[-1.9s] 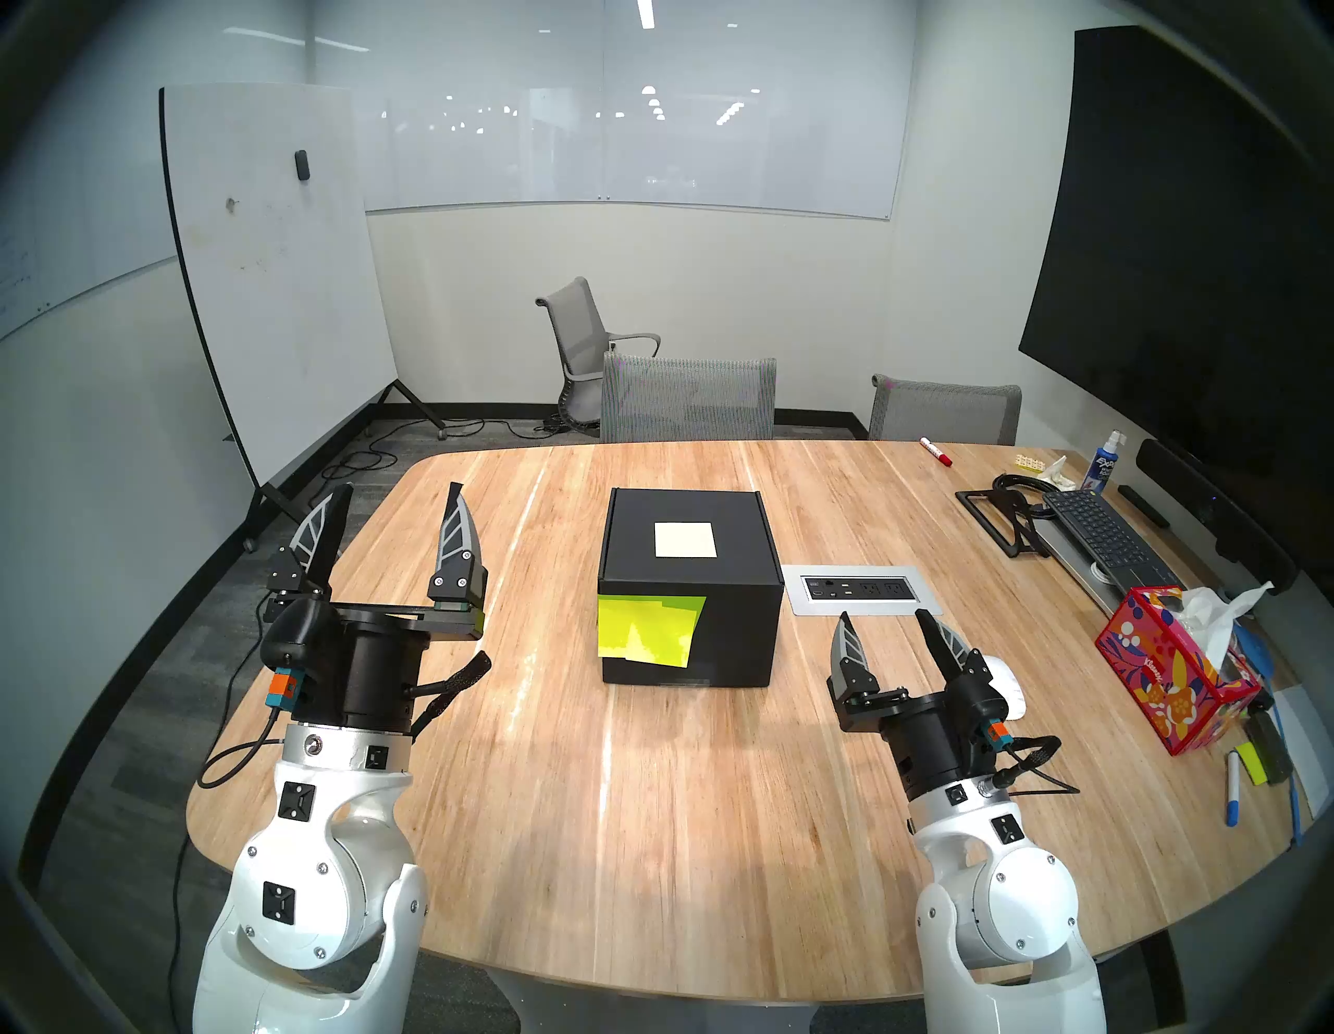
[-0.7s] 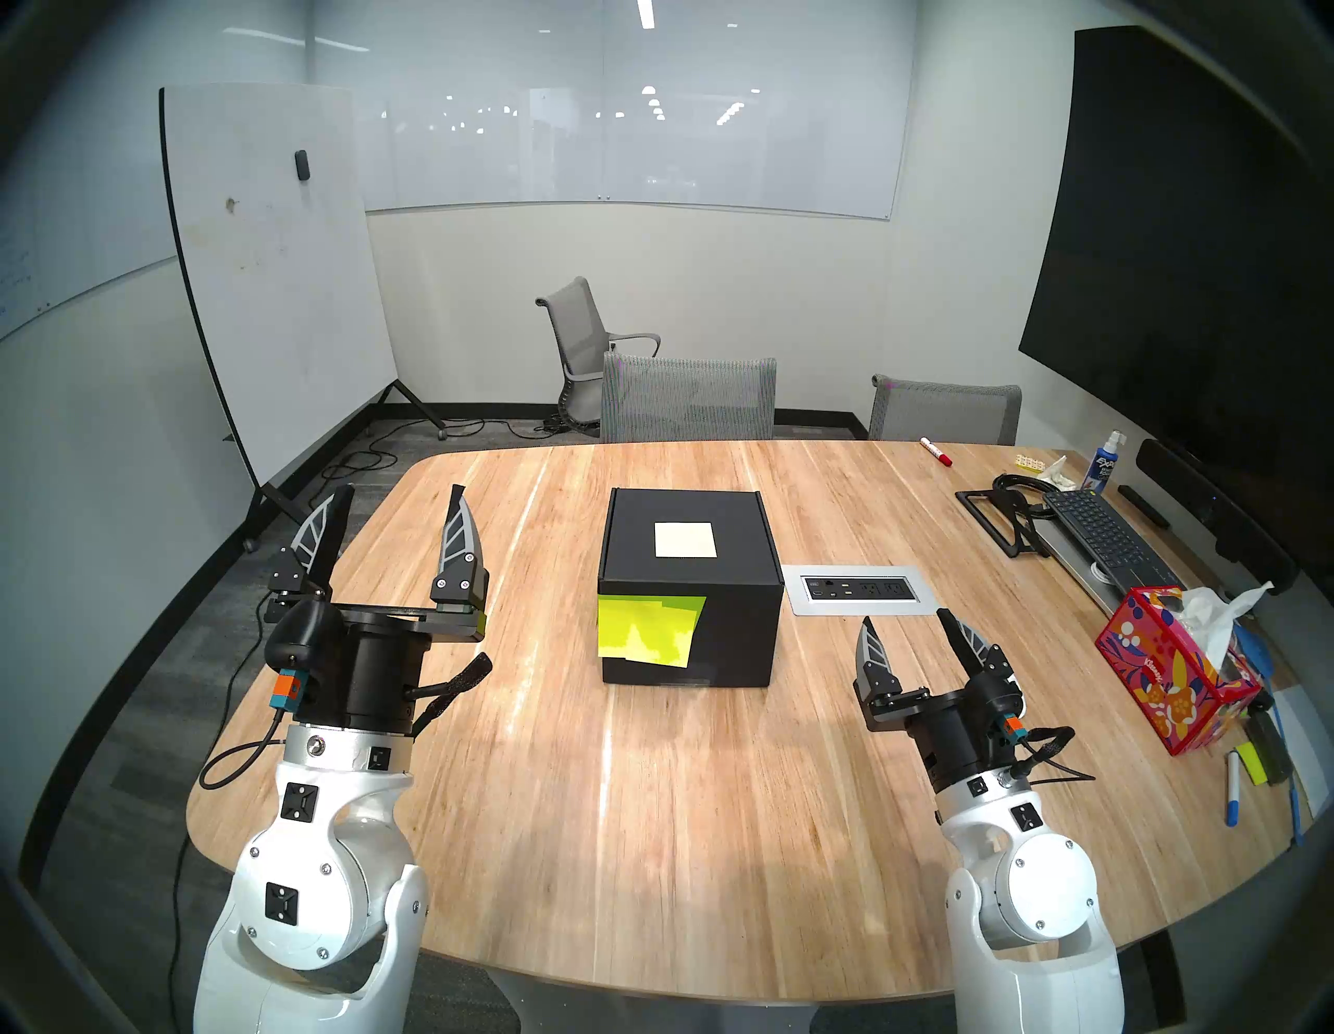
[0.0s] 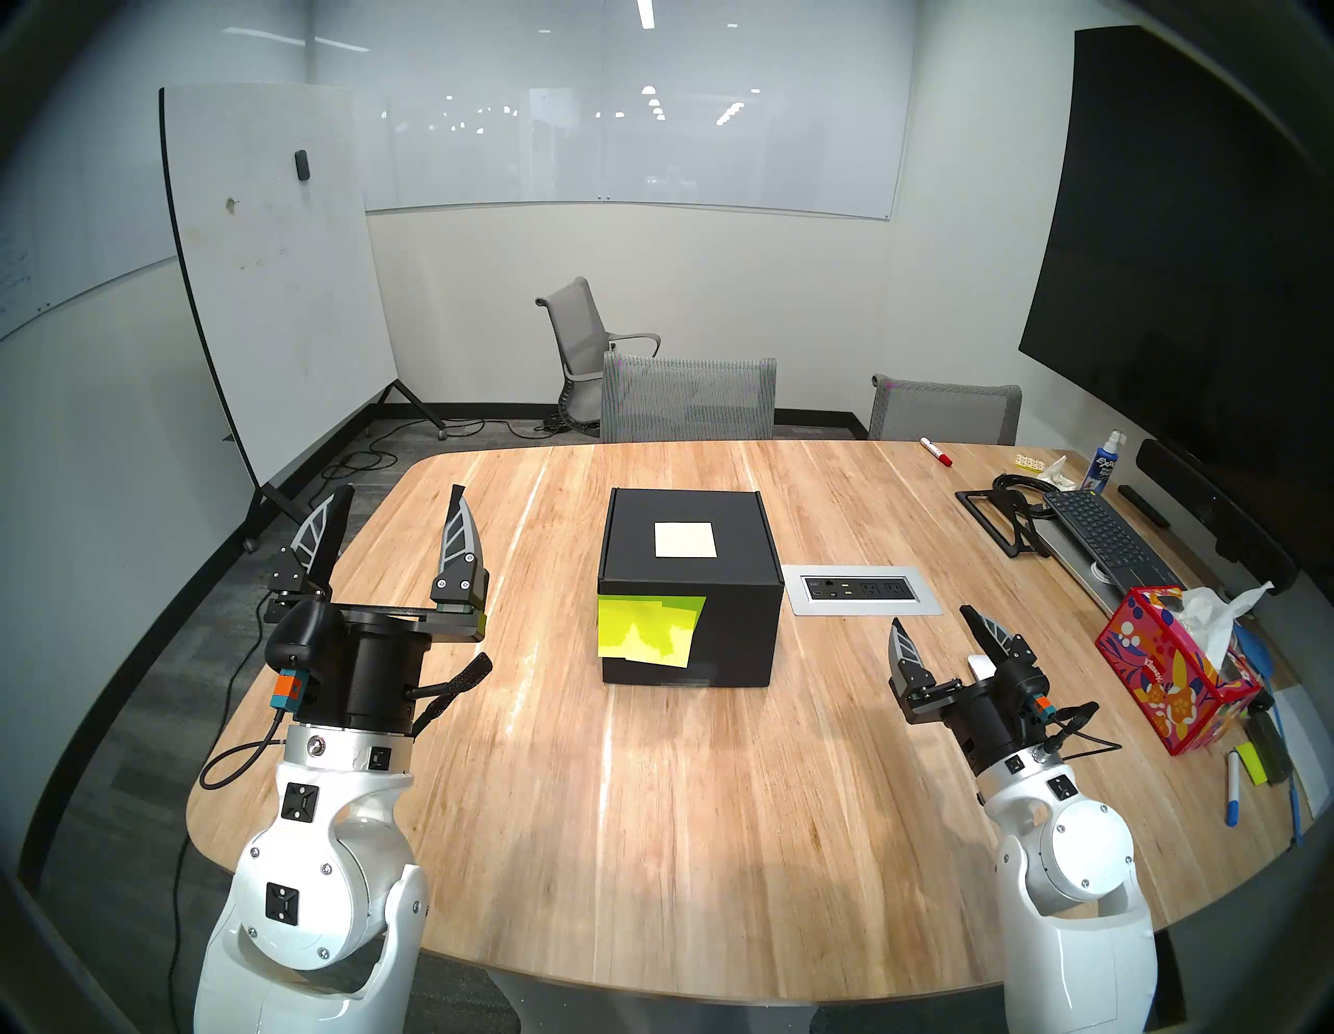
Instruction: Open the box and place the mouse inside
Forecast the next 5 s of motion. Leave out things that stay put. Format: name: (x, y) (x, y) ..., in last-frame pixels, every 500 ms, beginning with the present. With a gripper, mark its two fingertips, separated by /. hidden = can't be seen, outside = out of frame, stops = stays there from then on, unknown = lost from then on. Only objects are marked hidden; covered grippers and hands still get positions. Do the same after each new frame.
robot's right gripper: (957, 609)/(893, 621) (956, 607)/(898, 623) (949, 599)/(899, 614) (921, 611)/(919, 611) (909, 619)/(907, 620) (890, 610)/(889, 611) (874, 616)/(873, 618) stops

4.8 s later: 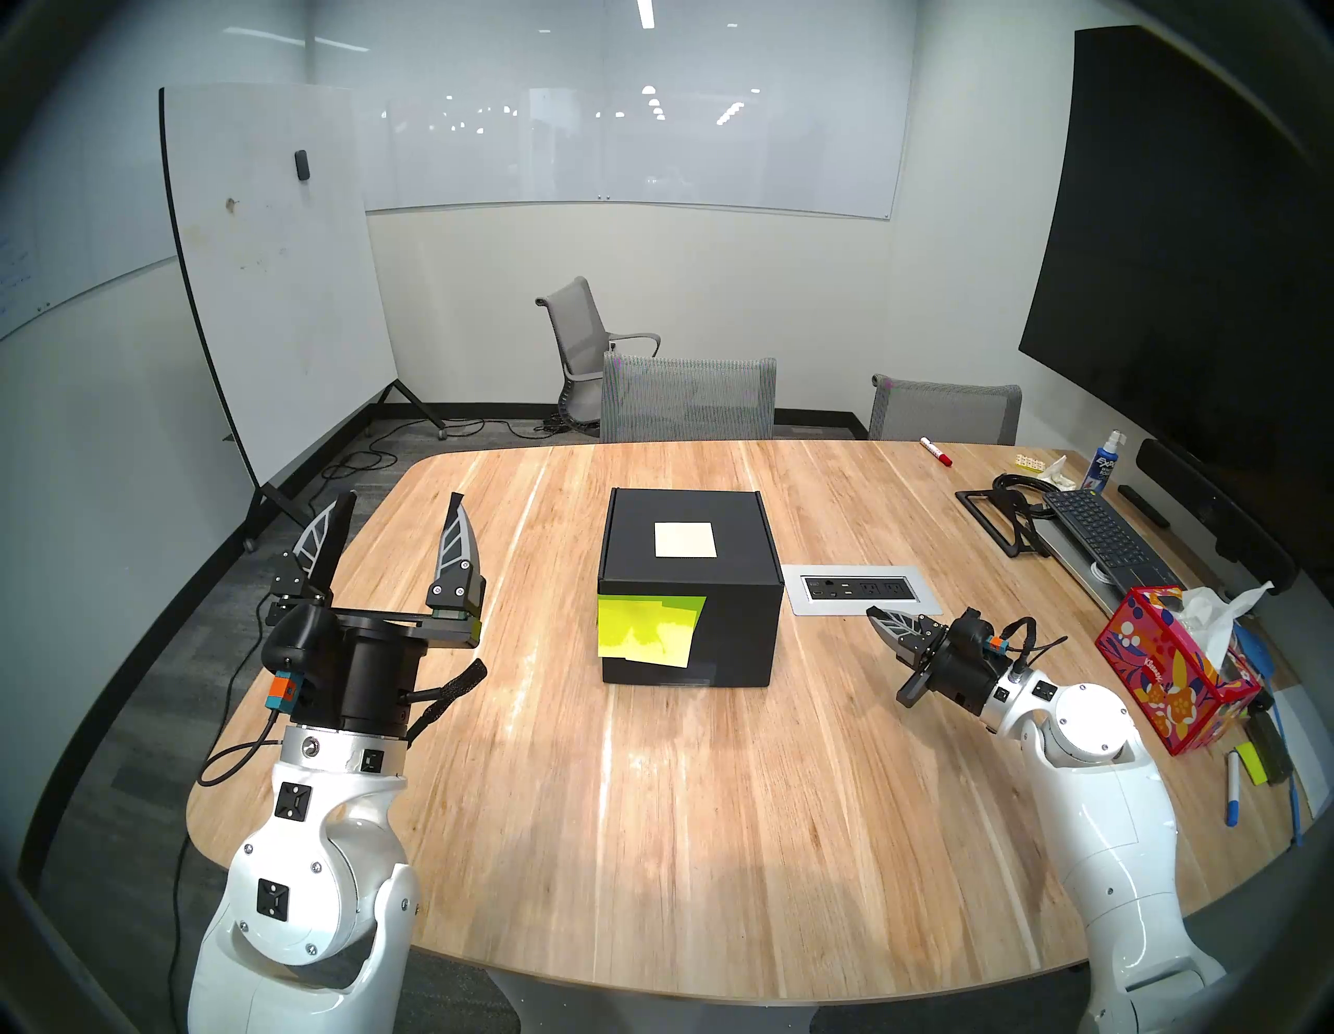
robot's left gripper: (355, 490)/(454, 493) (375, 520)/(466, 527) (378, 519)/(463, 531) (386, 513)/(464, 528) (423, 533)/(426, 534) (427, 526)/(429, 527) (432, 502)/(434, 503) (434, 516)/(436, 517) (447, 528)/(449, 530) (451, 533)/(453, 534) (464, 539)/(466, 541)
robot's right gripper: (867, 612)/(866, 613) (869, 609)/(868, 610) (867, 606)/(866, 607) (866, 603)/(864, 604) (860, 604)/(858, 605) (852, 604)/(850, 605) (854, 604)/(853, 605) (857, 606)/(855, 608) (853, 605)/(851, 606) (850, 603)/(848, 604) (836, 604)/(834, 606)

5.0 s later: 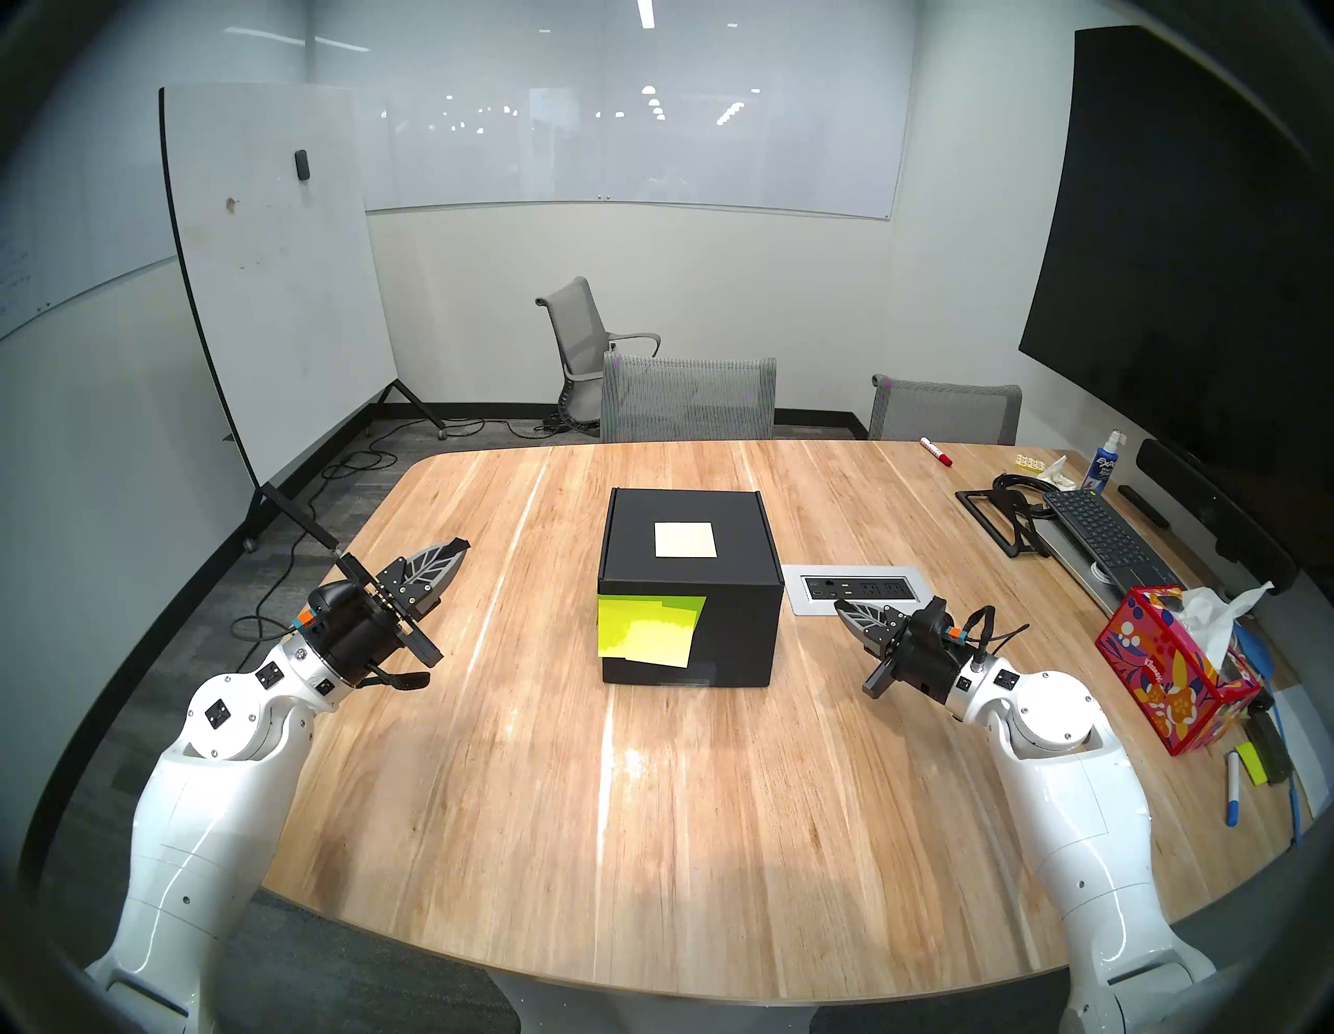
robot's left gripper: (464, 539)/(466, 541) (494, 555)/(495, 557) (504, 564)/(506, 566) (475, 535)/(477, 537) (479, 528)/(480, 529) (483, 528)/(485, 529) (454, 513)/(506, 551) (403, 449)/(466, 486) (386, 453)/(455, 489) stops

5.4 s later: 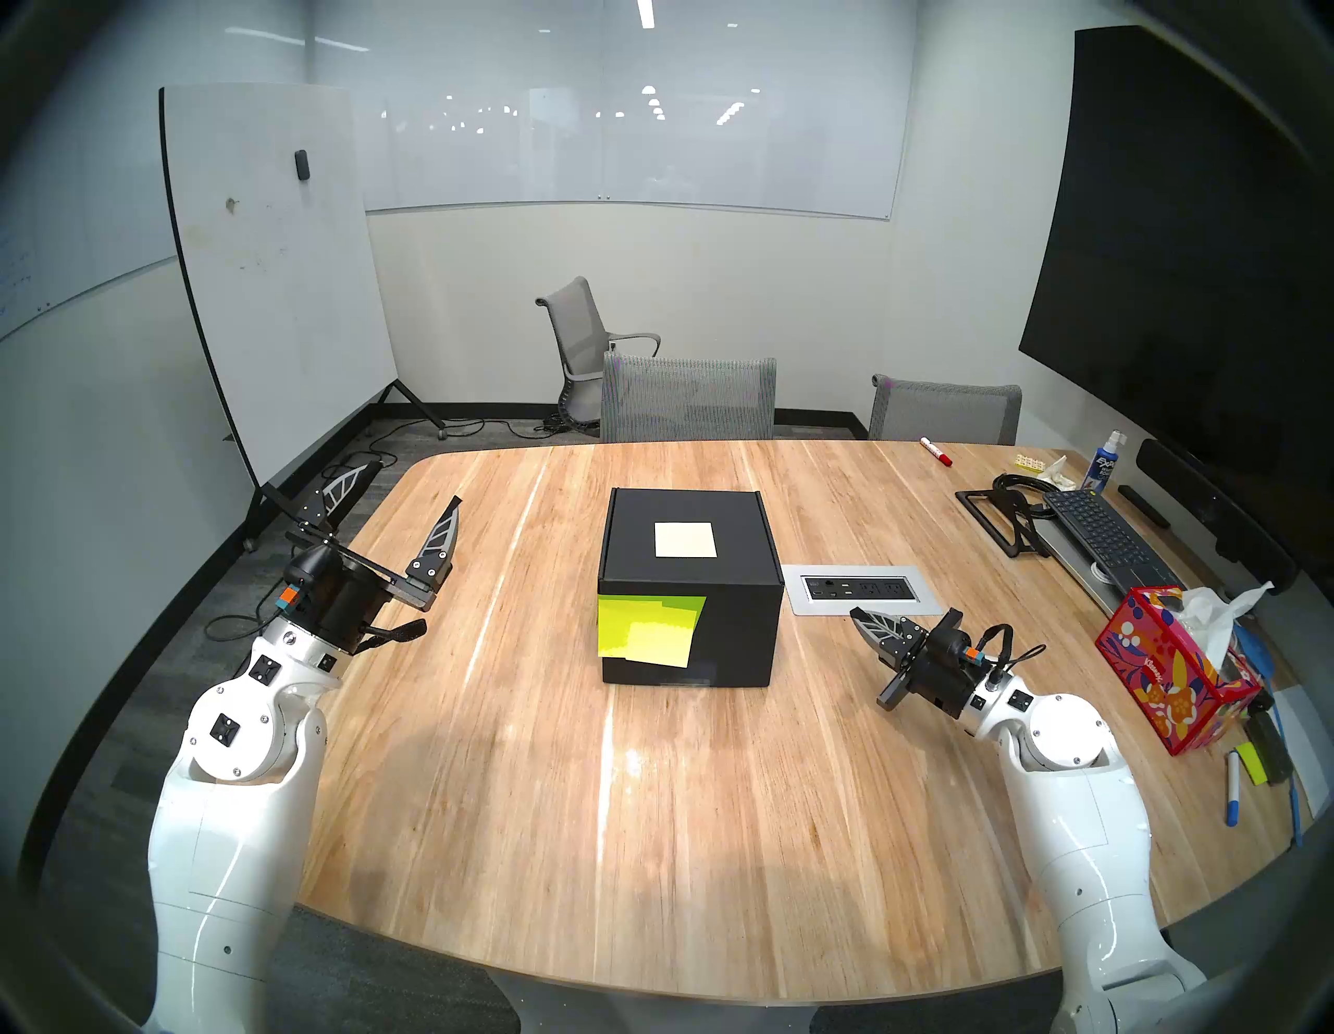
robot's left gripper: (383, 460)/(453, 494) (429, 490)/(489, 524) (495, 530)/(497, 531) (504, 521)/(506, 522) (529, 558)/(531, 560) (541, 568)/(542, 570) (555, 590)/(556, 592) (563, 605)/(564, 607) (575, 618)/(575, 620) (579, 615)/(580, 617) (590, 622)/(591, 624)

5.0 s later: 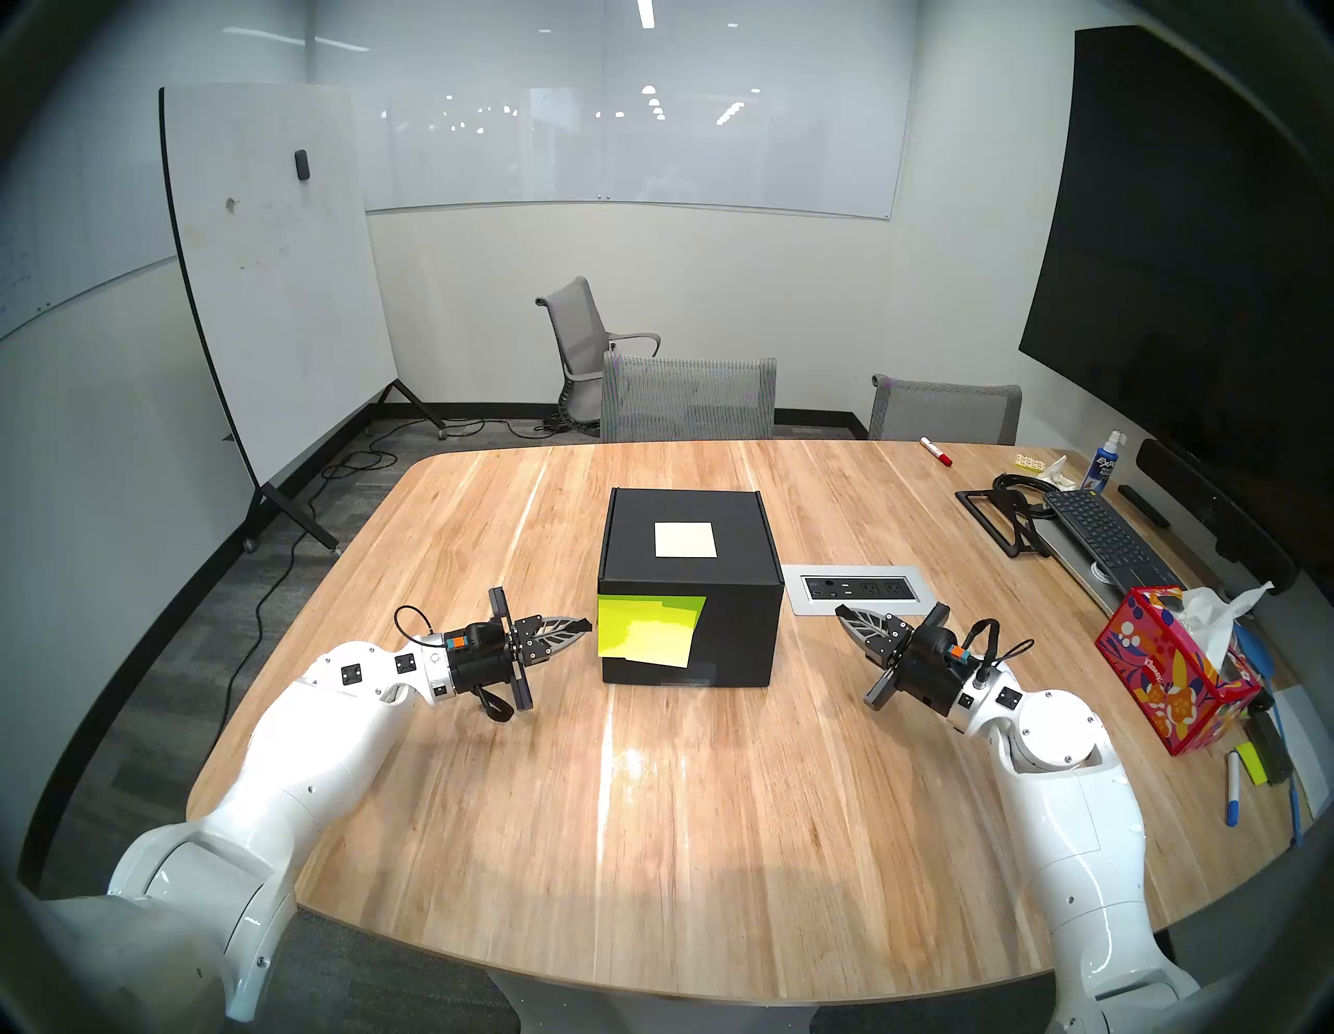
robot's right gripper: (837, 610)/(835, 611) (837, 614)/(835, 615) (832, 624)/(831, 625) (826, 637)/(825, 639) (821, 637)/(820, 639) (817, 641)/(816, 643) (817, 640)/(816, 641) (809, 645)/(808, 647) (804, 644)/(802, 646) (795, 642)/(794, 643) (788, 642)/(787, 643)

